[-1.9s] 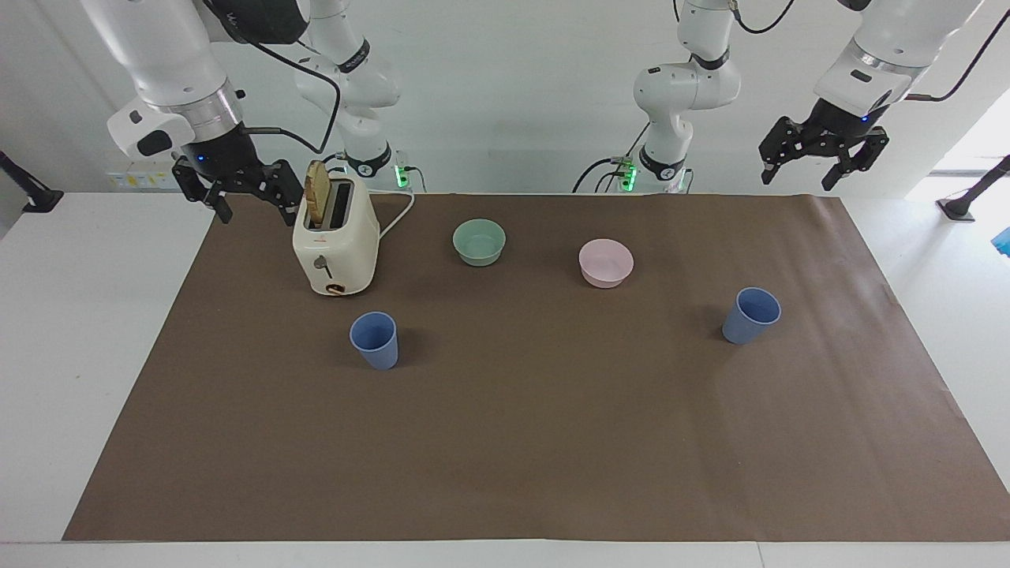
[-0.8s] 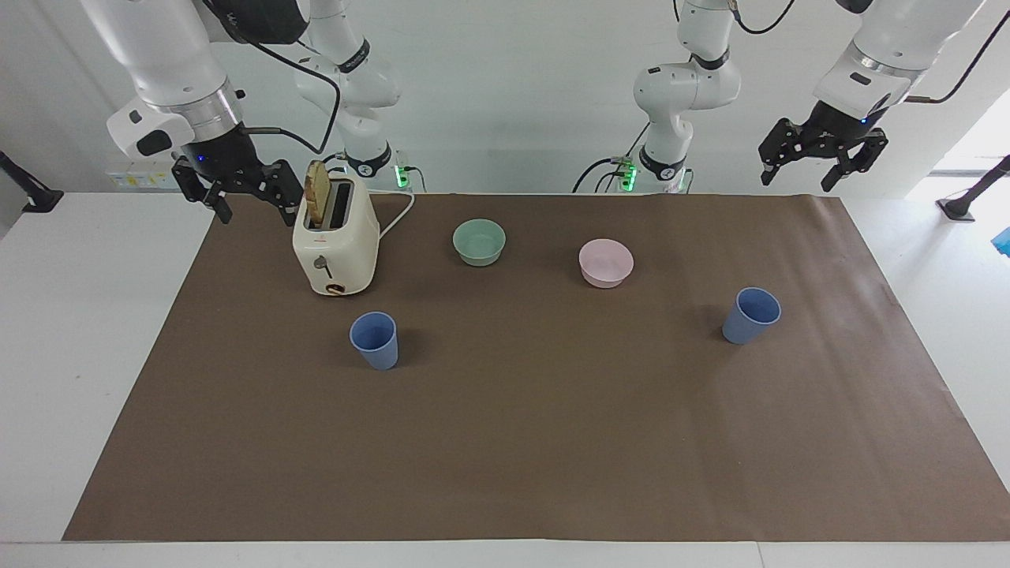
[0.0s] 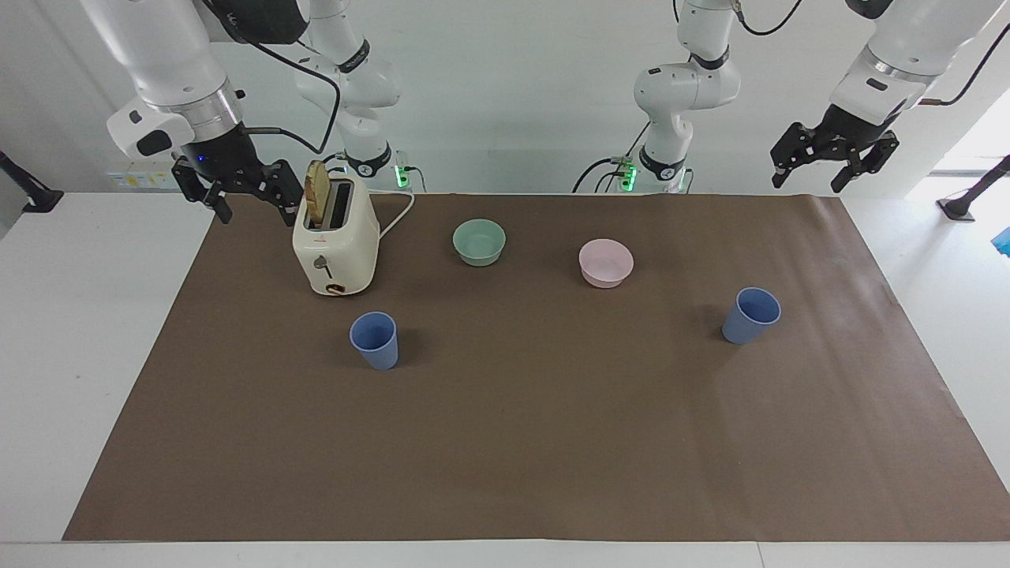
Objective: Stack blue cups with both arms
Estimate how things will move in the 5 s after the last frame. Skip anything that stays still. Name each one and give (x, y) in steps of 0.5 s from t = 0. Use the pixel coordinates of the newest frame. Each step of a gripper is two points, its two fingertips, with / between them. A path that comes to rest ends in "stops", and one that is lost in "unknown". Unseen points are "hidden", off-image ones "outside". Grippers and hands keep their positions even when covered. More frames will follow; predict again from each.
blue cup: (751, 316) (751, 316) (751, 316) (751, 316) (753, 316) (735, 318) (635, 319) (565, 326) (547, 333) stops
robot's left gripper: (779, 184)/(834, 187) (782, 236)/(832, 236) (785, 291)/(826, 286) (755, 307)/(790, 301) (758, 307)/(768, 305) (774, 312)/(775, 312) (663, 305)/(665, 304) (571, 326)/(573, 325) (559, 327)/(561, 327) (558, 331)/(582, 327) (608, 315)/(654, 308)
robot's right gripper: (230, 219)/(289, 222) (230, 219)/(289, 222) (230, 219)/(289, 222) (230, 219)/(289, 222) (230, 219)/(289, 222) (230, 219)/(289, 222) (230, 219)/(289, 222) (230, 220)/(289, 223) (231, 220)/(289, 223) (231, 220)/(290, 223) (245, 248)/(301, 250)

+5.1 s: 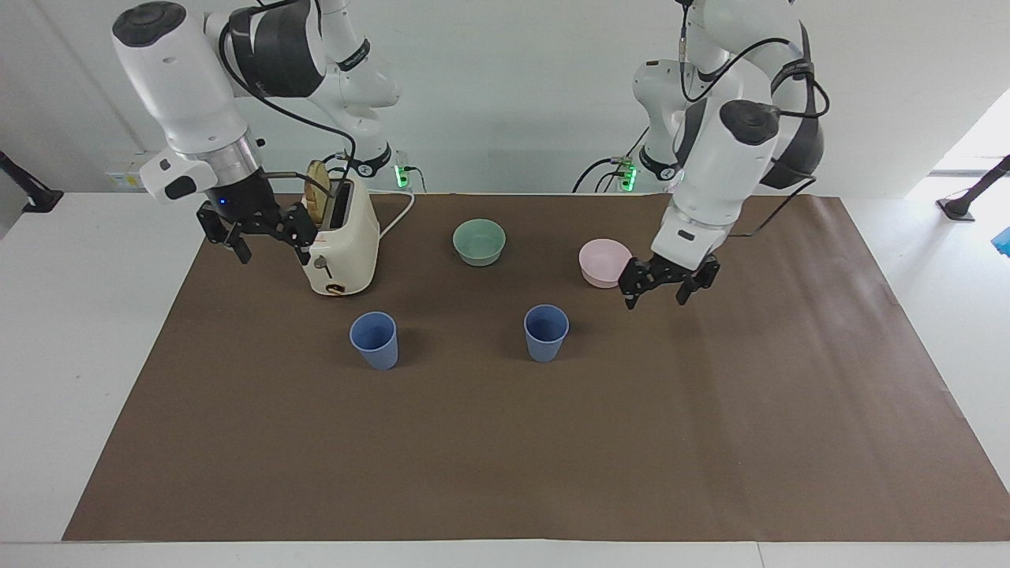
blue cup: (374, 339) (374, 339) (374, 339) (374, 339) (375, 340) (382, 343) (418, 328) (479, 315) (531, 304) (555, 303) (552, 308)
robot's left gripper: (630, 308)/(677, 303) (696, 275)/(748, 278) (731, 229)/(785, 234) (747, 188)/(805, 191) (751, 182)/(810, 186) (760, 182)/(818, 185) stops
robot's right gripper: (249, 259)/(304, 261) (284, 322)/(333, 322) (304, 329)/(352, 326) (322, 335)/(368, 331) (345, 347)/(366, 345) (358, 349)/(360, 349) (388, 330)/(390, 329) (463, 317)/(465, 317) (516, 302)/(518, 302) (532, 305)/(534, 305) (529, 310)/(531, 310)

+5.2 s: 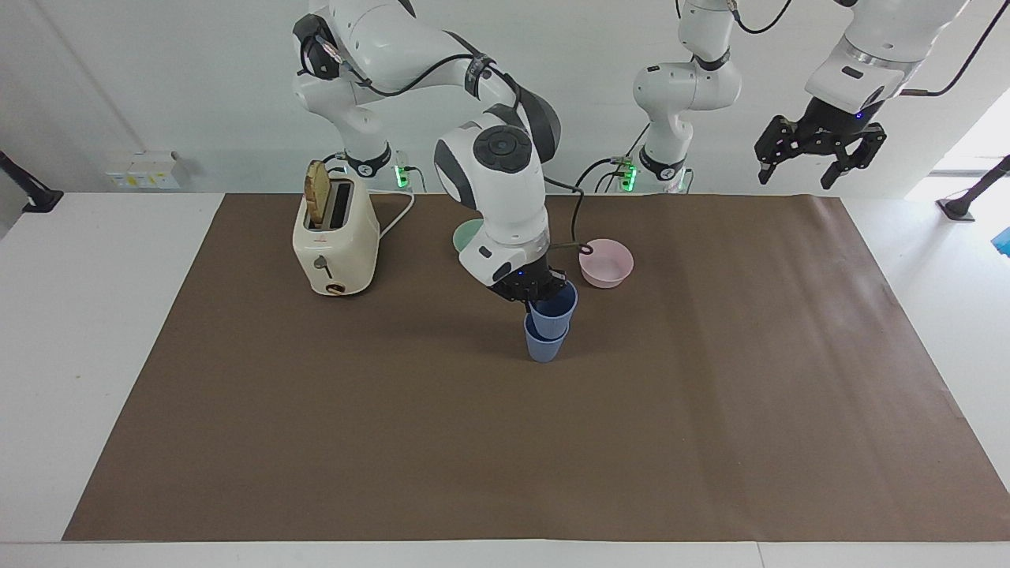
robot's right gripper: (529, 310)/(531, 310) (526, 312)/(528, 312) (520, 322)/(522, 322) (525, 323)/(526, 323) (521, 323)/(523, 323) (513, 323)/(530, 324) (502, 323)/(535, 323) (417, 316)/(469, 317) (344, 295)/(400, 296) (299, 249)/(358, 250) (255, 229)/(314, 231)

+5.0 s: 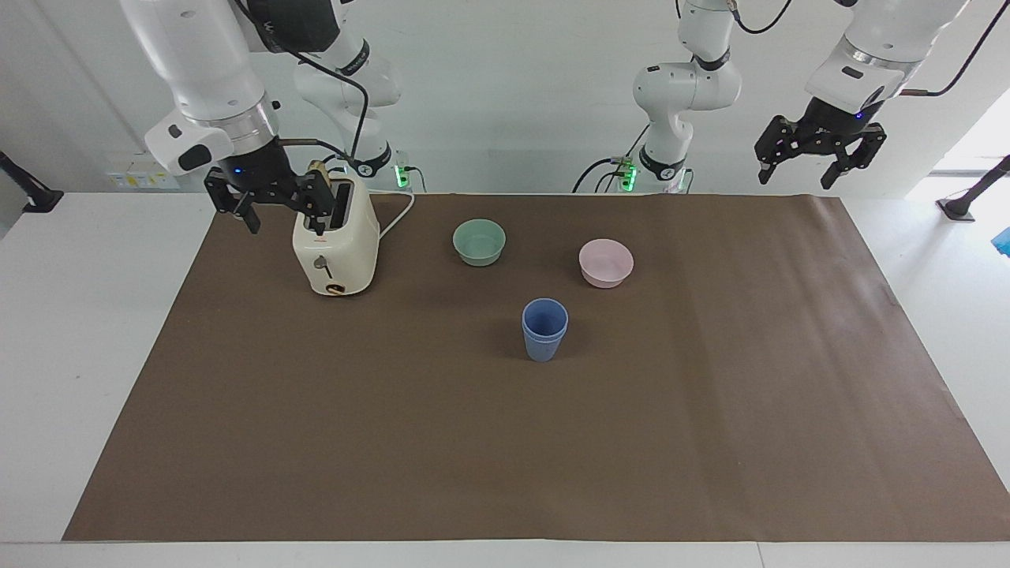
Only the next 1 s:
robot's right gripper: (260, 229)/(319, 231) (240, 228)/(299, 230) (240, 218)/(300, 220)

